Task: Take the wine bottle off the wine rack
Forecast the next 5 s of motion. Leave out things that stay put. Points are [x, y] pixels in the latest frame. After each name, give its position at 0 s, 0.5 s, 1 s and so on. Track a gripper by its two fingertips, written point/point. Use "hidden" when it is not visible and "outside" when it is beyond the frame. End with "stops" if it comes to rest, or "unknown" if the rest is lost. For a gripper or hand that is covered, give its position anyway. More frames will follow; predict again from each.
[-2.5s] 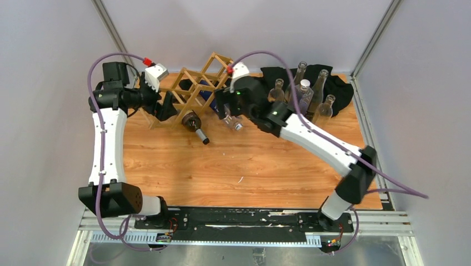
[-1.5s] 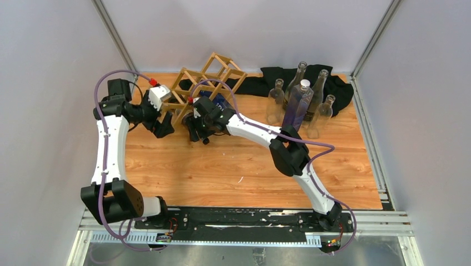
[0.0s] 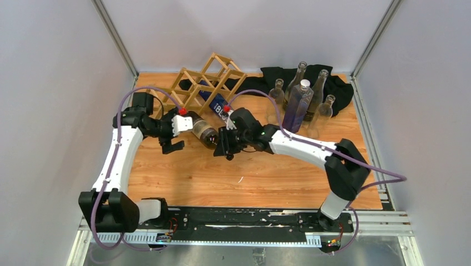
brown glass wine bottle: [204, 131] [213, 130] [214, 137] [214, 145] [217, 142] [221, 132] [219, 130] [234, 127] [250, 124] [261, 120] [267, 117]
robot's left gripper: [181, 126]/[183, 148] [193, 129]/[189, 152] [193, 124]/[188, 148] [202, 129]/[196, 152] [202, 132]/[200, 152] [206, 136]/[211, 154] [208, 139]/[213, 156] [207, 139]/[213, 156] [203, 129]/[212, 147] [198, 119]/[208, 136] [197, 116]/[207, 134]
robot's right gripper: [214, 154]/[219, 153] [226, 155]/[231, 153] [234, 165]/[238, 163] [228, 168]/[233, 165] [226, 155]/[241, 144] [229, 130]/[245, 123] [222, 109]/[228, 108] [219, 107]/[225, 105] [240, 107]/[247, 105] [260, 98]/[268, 96] [261, 96]/[268, 94]

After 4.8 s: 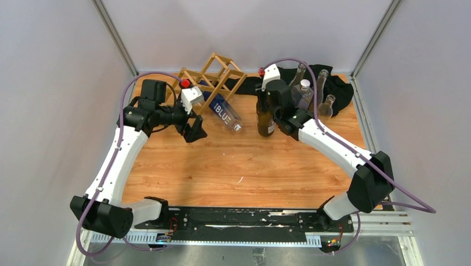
square blue bottle: [221, 109] [221, 109] [221, 109] [221, 109] [221, 109] [221, 109] [221, 109] [221, 109] [219, 110] [225, 118] [227, 127]
robot's left gripper: [197, 117]/[207, 134] [196, 116]/[207, 133] [195, 115]/[206, 132] [191, 110]/[203, 127] [190, 110]/[201, 127] [191, 110]/[202, 127] [191, 110]/[202, 128] [191, 110]/[201, 129] [191, 110]/[201, 129] [190, 114]/[198, 135] [190, 118]/[194, 141]
robot's right gripper: [261, 95]/[268, 93] [263, 96]/[270, 94] [260, 91]/[281, 87] [250, 71]/[273, 67] [221, 106]/[240, 100] [217, 113]/[235, 107] [218, 119]/[234, 115] [217, 119]/[231, 118] [218, 120]/[229, 120] [223, 128]/[235, 127] [224, 137]/[238, 135]

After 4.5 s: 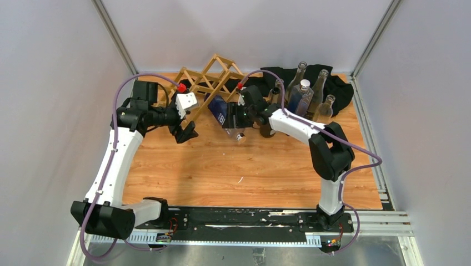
square blue bottle: [225, 118] [226, 126] [234, 137] [232, 145] [230, 150] [230, 156] [228, 144] [227, 126] [227, 130] [231, 134] [237, 141]
robot's left gripper: [190, 113]/[199, 134] [189, 118]/[195, 140] [196, 122]/[195, 146] [210, 131]/[204, 154] [208, 131]/[201, 154] [207, 135]/[204, 150] [211, 143]/[210, 159] [218, 137]/[221, 151] [222, 144]/[223, 158] [222, 147]/[223, 160] [218, 131]/[221, 152]
robot's right gripper: [223, 127]/[235, 126] [224, 136]/[237, 134] [235, 151]/[249, 149] [233, 158]/[245, 155] [229, 158]/[240, 157] [224, 159]/[235, 158] [236, 132]/[247, 127] [252, 118]/[263, 108] [232, 125]/[240, 114] [219, 130]/[222, 118] [226, 138]/[233, 129]

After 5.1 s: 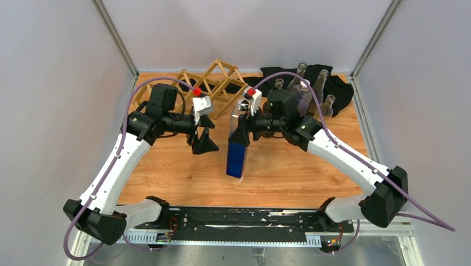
square blue bottle: [238, 142] [258, 137] [258, 124] stops
robot's left gripper: [215, 127]/[219, 148] [203, 119]/[211, 137] [202, 118]/[210, 137] [201, 118]/[209, 136] [201, 117]/[209, 136] [187, 113]/[198, 129] [175, 138]/[189, 149] [166, 133]/[185, 140] [163, 127]/[182, 130] stops
robot's right gripper: [229, 139]/[237, 129] [249, 134]/[261, 125] [251, 118]/[264, 111] [249, 116]/[263, 110] [248, 107]/[266, 99] [268, 101]/[290, 93] [308, 133]/[332, 137] [331, 140]/[352, 151] [327, 137]/[347, 145] [314, 138]/[335, 140] [314, 135]/[335, 138]

